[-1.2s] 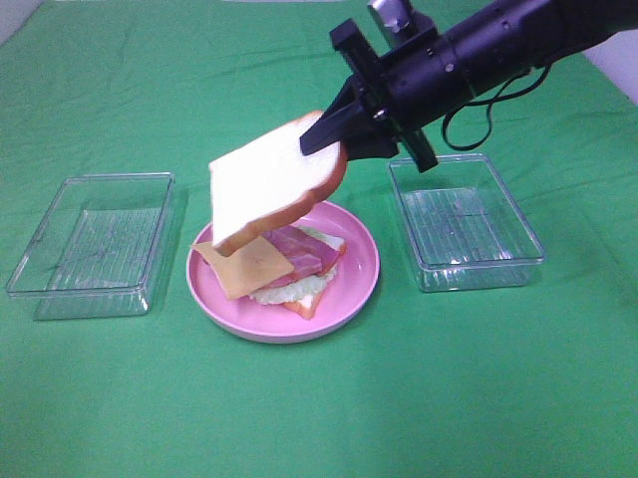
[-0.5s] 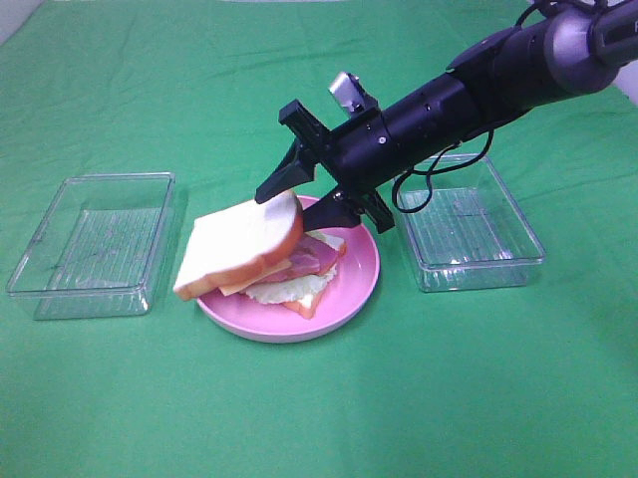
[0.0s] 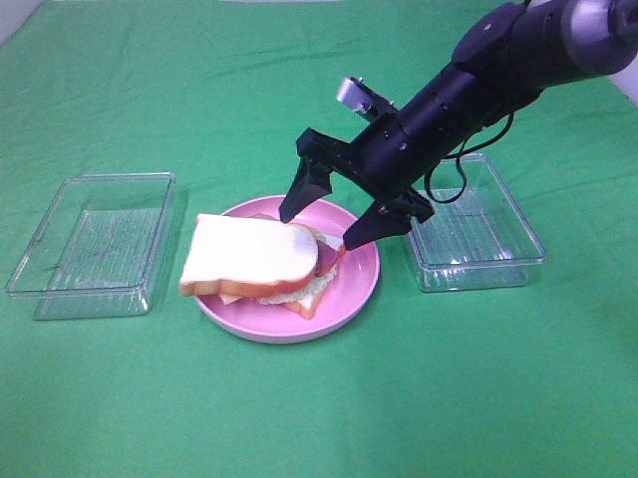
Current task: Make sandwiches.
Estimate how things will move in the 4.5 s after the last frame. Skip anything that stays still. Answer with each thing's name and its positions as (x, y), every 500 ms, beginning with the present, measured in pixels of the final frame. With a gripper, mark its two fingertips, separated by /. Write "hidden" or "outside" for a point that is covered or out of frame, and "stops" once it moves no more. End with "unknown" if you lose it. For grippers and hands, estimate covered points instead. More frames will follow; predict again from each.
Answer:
black robot gripper: (283, 217)/(347, 244) (407, 181)/(485, 176) (549, 246)/(600, 233) outside outside outside outside outside outside outside

